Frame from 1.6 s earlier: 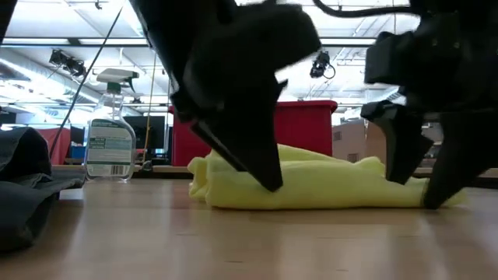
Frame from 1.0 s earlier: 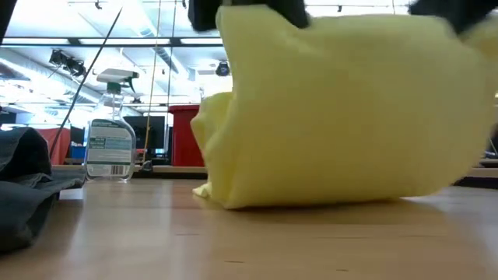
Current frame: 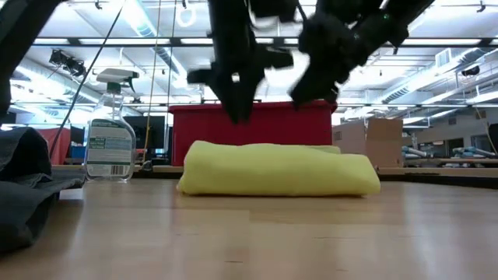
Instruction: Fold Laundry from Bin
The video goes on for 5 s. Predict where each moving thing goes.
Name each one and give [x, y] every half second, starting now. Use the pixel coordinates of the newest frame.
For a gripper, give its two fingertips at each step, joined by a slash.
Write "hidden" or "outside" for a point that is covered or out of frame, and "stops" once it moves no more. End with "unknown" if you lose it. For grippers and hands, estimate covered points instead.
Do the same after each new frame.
yellow shirt: [279, 170] [336, 172] [393, 174] [393, 174] [393, 174] [393, 174] [393, 174] [393, 175] [381, 175] [334, 149] [250, 83]
dark gray folded pants: [19, 188] [19, 188] [19, 188] [73, 180] [114, 174] [128, 173] stops
robot's left gripper: [236, 125]/[245, 125] [225, 66]/[238, 60] [67, 47]/[83, 36] outside [243, 210]/[245, 211] [200, 104]/[219, 96] [257, 166]/[293, 134] [266, 194]/[297, 163] [293, 205]/[306, 192] [287, 168]/[288, 166] [222, 67]/[223, 64]
robot's right gripper: [291, 98]/[292, 107] [287, 177]/[288, 181] [375, 134]/[376, 138] [417, 75]/[416, 81] [458, 68]/[455, 75] [494, 131]/[495, 143] [443, 133]/[470, 163] [410, 161]/[456, 201] [374, 167]/[409, 198] [334, 161]/[339, 167] [271, 57]/[273, 65]

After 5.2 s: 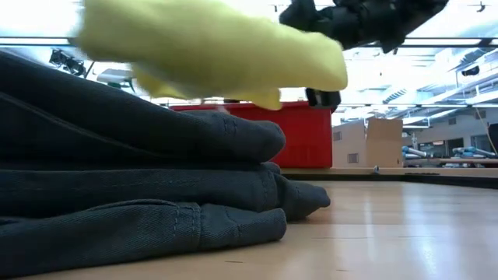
yellow shirt: [212, 51] [121, 74] [100, 93] [79, 112] [58, 130] [47, 140] stops
dark gray folded pants: [128, 173] [127, 180] [107, 183] [86, 187] [68, 187] [62, 182] stops
red plastic bin: [253, 135] [253, 135] [253, 135] [253, 135] [253, 135] [253, 135] [253, 135] [254, 134] [258, 133] [264, 133] [271, 134]
robot's left gripper: [157, 37]/[158, 33] outside outside [115, 69]/[148, 39] outside [98, 90]/[105, 80] [220, 80]/[226, 75] [214, 66]/[221, 65] [222, 96]/[228, 95] [238, 108]/[244, 106] [252, 113]/[256, 111]
robot's right gripper: [249, 51]/[252, 60] [163, 101]/[168, 114] [201, 64]/[218, 107] [278, 46]/[288, 74] [297, 47]/[305, 71] [290, 47]/[296, 67] [274, 69]/[282, 75] [296, 101]/[306, 103] [308, 94]/[317, 97] [309, 58]/[318, 62] [292, 80]/[301, 84]

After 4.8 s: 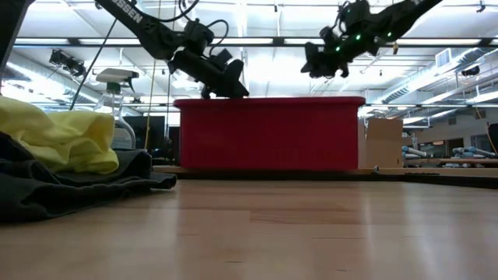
red plastic bin: [269, 133] [273, 135] [276, 138] [278, 139] [273, 135] [266, 132] stops
navy blue drawstring shorts: hidden hidden hidden hidden hidden [306, 86] [305, 110] [303, 134] [338, 166] [331, 166] [324, 167]
robot's left gripper: [248, 108]/[253, 106] [255, 113]/[260, 111] [258, 116]/[263, 114] [256, 117]/[261, 115] [251, 111]/[256, 109] [224, 102]/[231, 102] [253, 77]/[258, 73] [255, 49]/[262, 41] [266, 111]/[276, 100] [251, 102]/[259, 92] [225, 119]/[232, 110]
robot's right gripper: [299, 70]/[307, 74] [290, 110]/[298, 114] [290, 136]/[298, 142] [293, 138]/[293, 138] [292, 58]/[292, 58] [310, 18]/[310, 18] [322, 82]/[322, 83] [310, 81]/[310, 82] [384, 128]/[387, 147] [354, 143]/[366, 155] [313, 132]/[313, 133]

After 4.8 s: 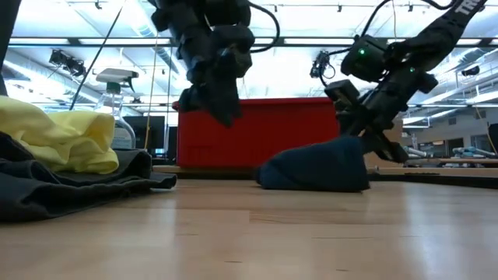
navy blue drawstring shorts: [319, 166] [330, 169] [342, 172] [346, 173] [346, 173] [351, 173] [338, 168] [328, 166] [322, 167] [327, 169] [337, 165]
robot's left gripper: [230, 126]/[238, 117] [235, 95]/[239, 85] [202, 140]/[204, 133] [261, 107]/[259, 105] [277, 158]/[269, 167] [287, 171]/[280, 181] [262, 136]/[262, 136] [240, 116]/[240, 116] [247, 122]/[247, 120] [231, 134]/[226, 129] [268, 157]/[246, 168]
robot's right gripper: [333, 157]/[340, 164] [289, 80]/[289, 80] [430, 169]/[428, 171] [448, 114]/[453, 130] [469, 83]/[467, 110] [464, 101]/[458, 123] [420, 118]/[424, 134] [363, 156]/[373, 172] [378, 166]/[381, 176] [402, 145]/[402, 145] [409, 135]/[409, 135]

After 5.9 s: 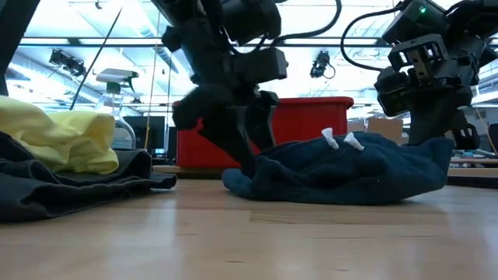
navy blue drawstring shorts: [341, 170] [340, 171] [310, 95] [366, 107] [332, 173] [321, 188] [328, 191] [349, 198] [358, 201] stops
robot's left gripper: [273, 160]/[253, 170] [268, 179]/[259, 186] [231, 51]/[230, 49] outside [209, 156]/[214, 153] [194, 165]/[201, 163] [185, 162]/[190, 160] [201, 130]/[196, 124] [200, 139]/[162, 142] [209, 182]/[180, 197] [195, 196]/[192, 197]
robot's right gripper: [416, 147]/[416, 147] [416, 148]/[416, 148] [378, 27]/[378, 27] outside [344, 121]/[349, 125] [308, 103]/[312, 115] [315, 200]/[321, 206] outside outside outside outside

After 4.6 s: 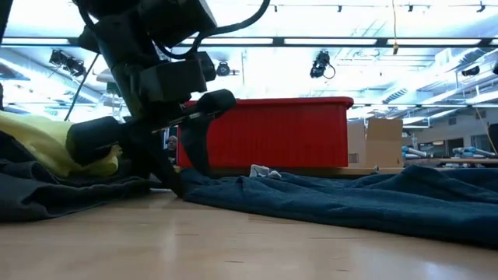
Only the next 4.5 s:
navy blue drawstring shorts: [358, 201] [358, 201] [358, 128] [356, 155] [354, 176] [354, 178] [359, 180] [372, 186] [373, 186] [376, 187]
robot's left gripper: [209, 183]/[185, 196] [189, 197]/[187, 198] [202, 88]/[201, 88] [225, 123]/[225, 123] [244, 160]/[246, 158] [248, 126]/[261, 112] [227, 179]/[238, 174] [250, 155]/[258, 149] [231, 167]/[252, 152] [250, 171]/[276, 152]
robot's right gripper: outside outside outside [416, 132]/[416, 132] [399, 173]/[401, 173] [368, 155]/[371, 159] [416, 194]/[423, 197] [413, 109]/[422, 127] [332, 124]/[339, 136] [310, 162]/[320, 175]

